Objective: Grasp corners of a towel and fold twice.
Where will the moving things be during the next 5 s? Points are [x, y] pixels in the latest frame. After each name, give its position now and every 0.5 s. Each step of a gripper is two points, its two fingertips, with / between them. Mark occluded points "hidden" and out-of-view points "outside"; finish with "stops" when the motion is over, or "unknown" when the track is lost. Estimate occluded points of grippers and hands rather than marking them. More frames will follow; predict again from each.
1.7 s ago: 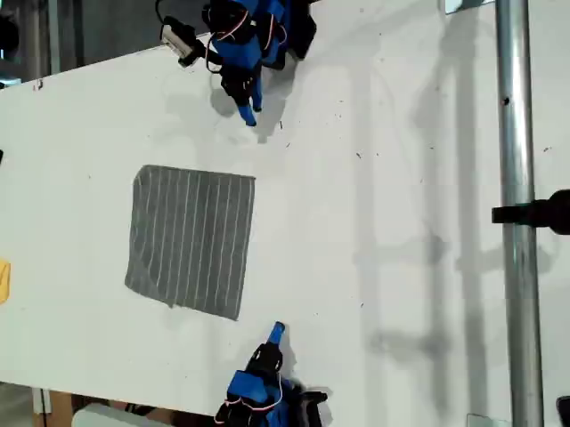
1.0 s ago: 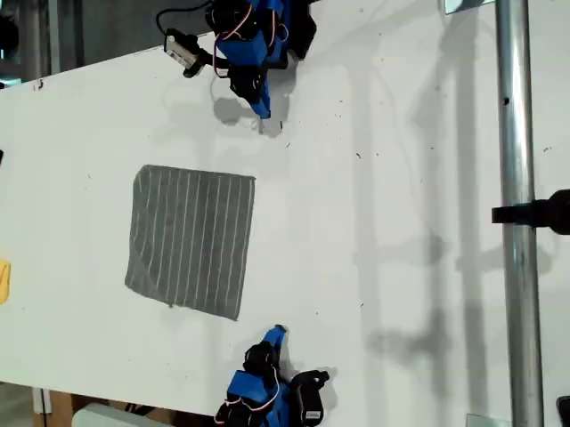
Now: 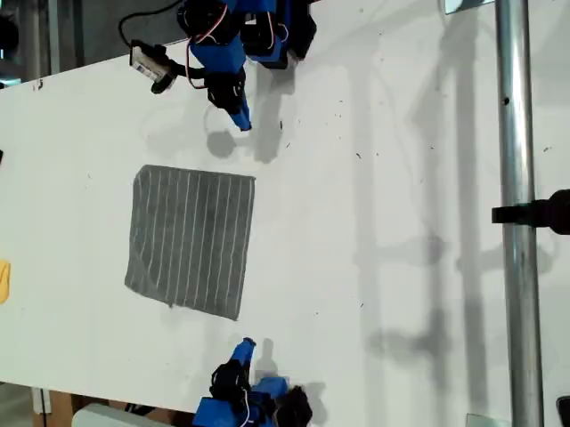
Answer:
robot's left gripper: [248, 336]/[248, 336] [210, 333]/[210, 333] [198, 330]/[198, 330] [198, 330]/[198, 330] [198, 330]/[198, 330] [203, 331]/[203, 331] [202, 333]/[202, 333] [204, 327]/[204, 329] [202, 316]/[195, 335] [211, 314]/[202, 338] [227, 306]/[220, 329]
robot's right gripper: [243, 124]/[243, 124] [209, 152]/[209, 152] [199, 169]/[203, 179] [196, 169]/[213, 195] [213, 175]/[231, 198] [223, 172]/[239, 192] [229, 174]/[233, 179] [230, 176]/[231, 177] stops

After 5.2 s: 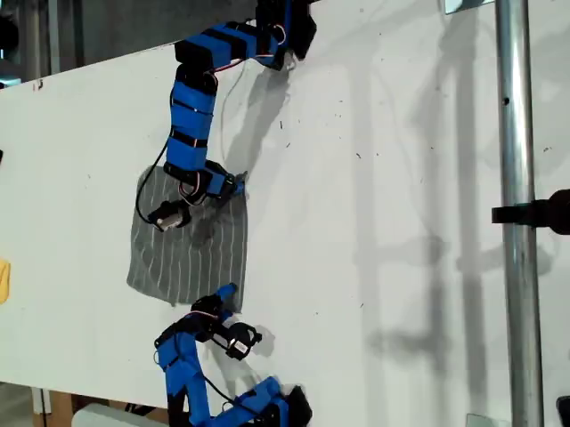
gray striped towel: [189, 239] [204, 235] [220, 231] [215, 233] [211, 234] [207, 235] [215, 234] [222, 234] [227, 234] stops
robot's left gripper: [230, 304]/[225, 324] [229, 298]/[229, 299] [258, 288]/[258, 288] [304, 286]/[304, 286] [227, 279]/[227, 280] [198, 292]/[198, 292] [218, 286]/[218, 287] [234, 287]/[234, 288] [229, 311]/[227, 327] [243, 326]/[245, 343] [292, 323]/[292, 324]
robot's right gripper: [234, 178]/[235, 178] [235, 177]/[235, 178] [257, 171]/[257, 172] [291, 172]/[292, 173] [217, 175]/[218, 176] [177, 169]/[177, 169] [214, 171]/[214, 171] [219, 170]/[220, 170] [212, 148]/[219, 170] [225, 103]/[223, 133] [269, 96]/[262, 125]

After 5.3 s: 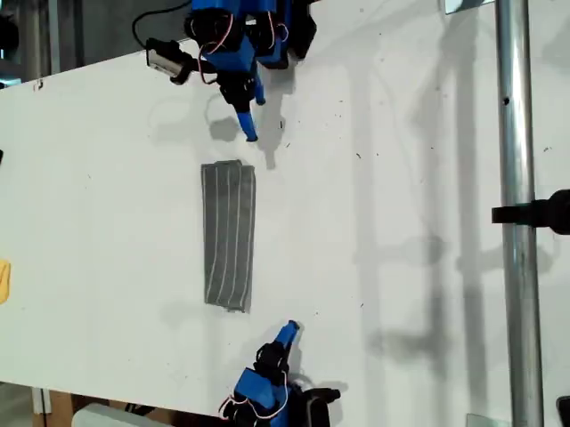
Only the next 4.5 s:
gray striped towel: [229, 235] [229, 235] [228, 236] [228, 236] [227, 236] [233, 218] [241, 185] [243, 178] [244, 188] [244, 188]
robot's right gripper: [260, 100]/[253, 131] [237, 135]/[232, 166] [233, 162]/[229, 192] [232, 139]/[232, 172] [223, 149]/[224, 181] [225, 167]/[225, 169] [218, 110]/[218, 111] [229, 166]/[229, 167] [215, 193]/[215, 219] [185, 137]/[185, 138]

